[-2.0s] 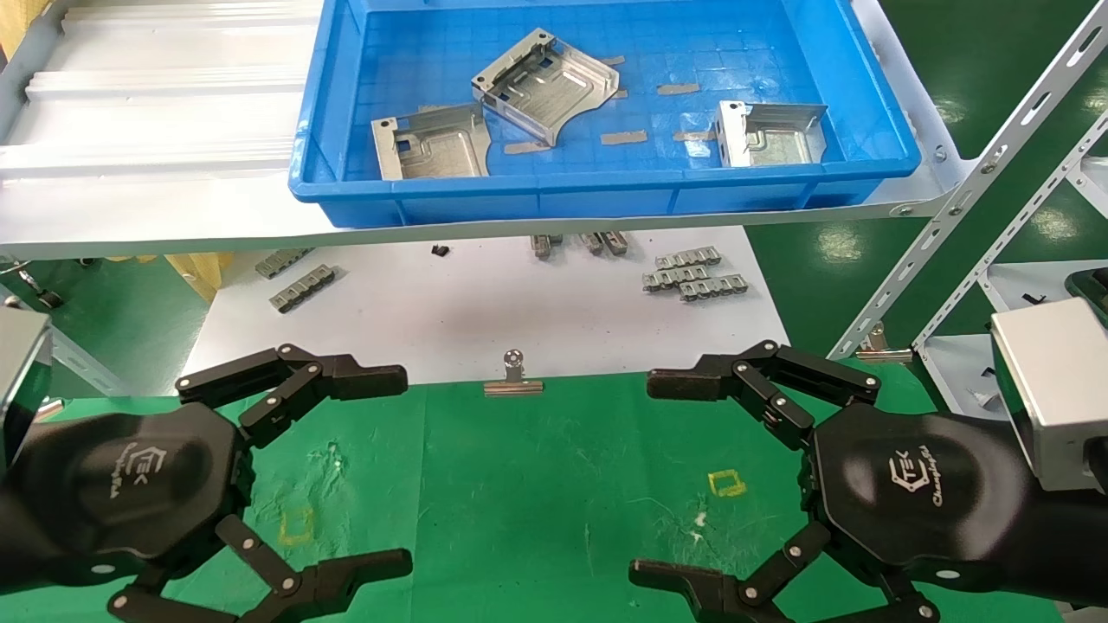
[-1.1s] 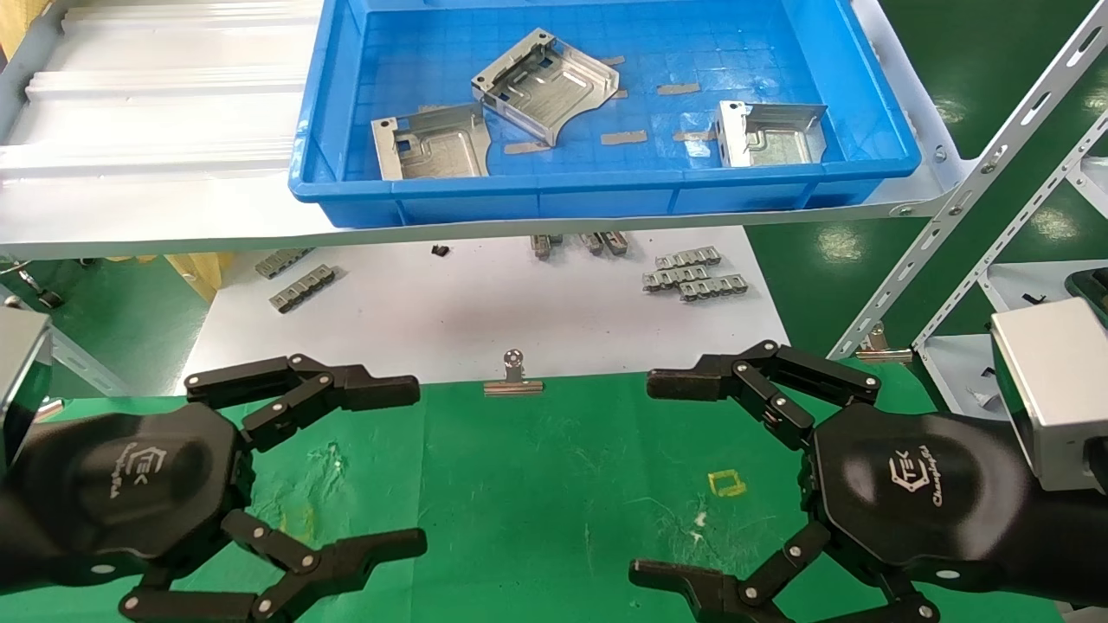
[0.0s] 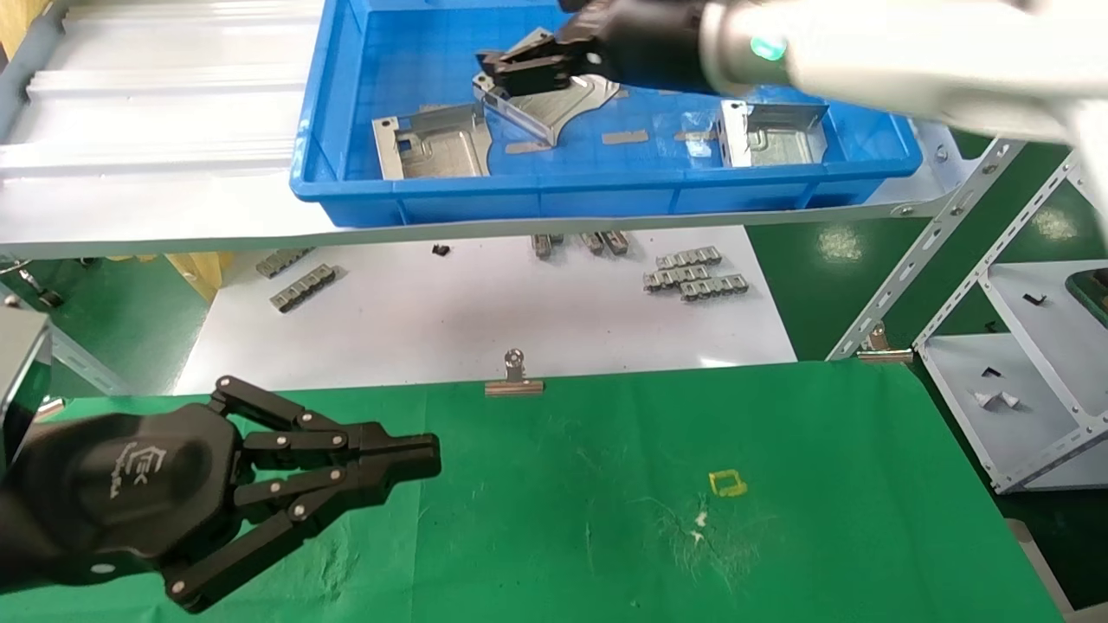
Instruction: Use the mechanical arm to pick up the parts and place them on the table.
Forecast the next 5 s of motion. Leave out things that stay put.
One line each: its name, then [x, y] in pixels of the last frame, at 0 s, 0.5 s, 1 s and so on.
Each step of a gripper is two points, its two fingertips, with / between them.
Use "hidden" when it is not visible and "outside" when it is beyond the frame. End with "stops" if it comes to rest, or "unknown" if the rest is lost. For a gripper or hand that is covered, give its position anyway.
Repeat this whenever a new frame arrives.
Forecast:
stamped metal bracket: [545, 85] [545, 85] [548, 83] [557, 76] [566, 69] [568, 70] [569, 73] [570, 76] [591, 78] [602, 78] [604, 76]
stamped metal bracket: [433, 149] [433, 149] [439, 145] [458, 136] [476, 126] [482, 124] [483, 125] [485, 126] [498, 120] stops
left gripper: [438, 447]/[440, 464] [438, 444]/[440, 466] [434, 432]/[438, 481] [422, 408]/[426, 515] [410, 385]/[415, 550] [406, 379]/[412, 559] stops
right gripper: [495, 0]/[478, 62] [515, 53]/[491, 116] [512, 75]/[478, 117] [511, 75]/[489, 108] [509, 76]/[501, 99] [511, 79]/[506, 100] [513, 84]/[509, 103] [516, 88]/[512, 107] [519, 72]/[524, 86] [537, 68]/[541, 80] [538, 72]/[543, 83]

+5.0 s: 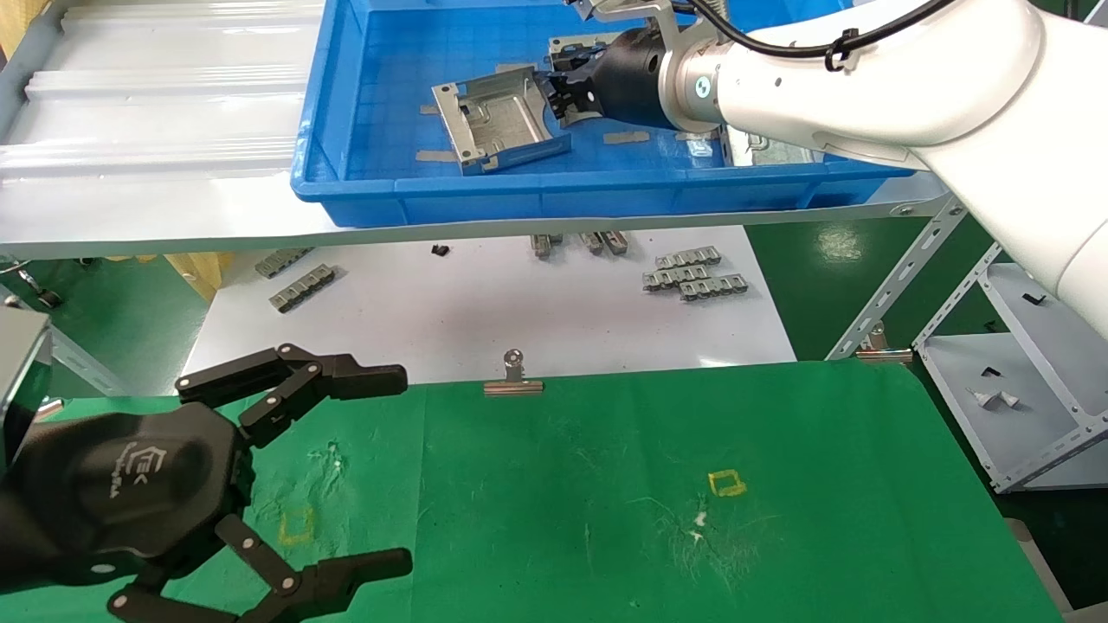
stamped metal bracket: [604, 76] [594, 54] [579, 11] [642, 144] [721, 401] [735, 475] [724, 462] stops
right gripper: [538, 73]/[544, 83] [549, 78]/[552, 88] [538, 42]/[539, 53] [608, 201]/[607, 212] [713, 463]/[713, 474] [728, 525]/[728, 533] [715, 509]/[715, 516] [718, 485]/[722, 512] [703, 422]/[701, 497] [692, 412]/[685, 503] [681, 402]/[670, 509]

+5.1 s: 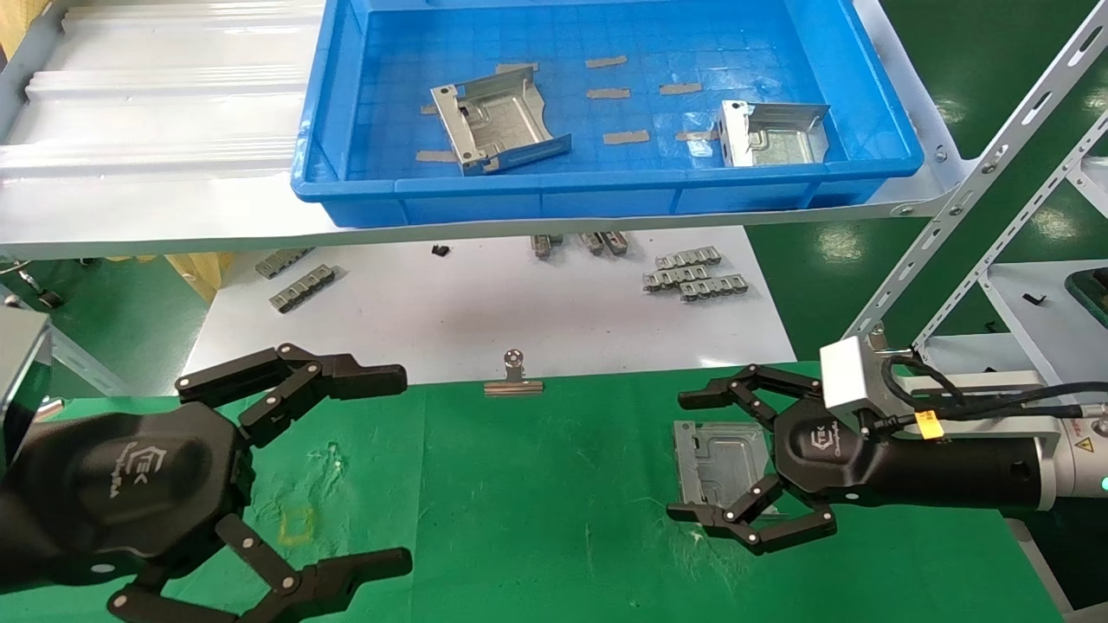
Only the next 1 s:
right gripper: [679, 400]/[667, 510] [661, 394]/[648, 522] [644, 388]/[629, 534]

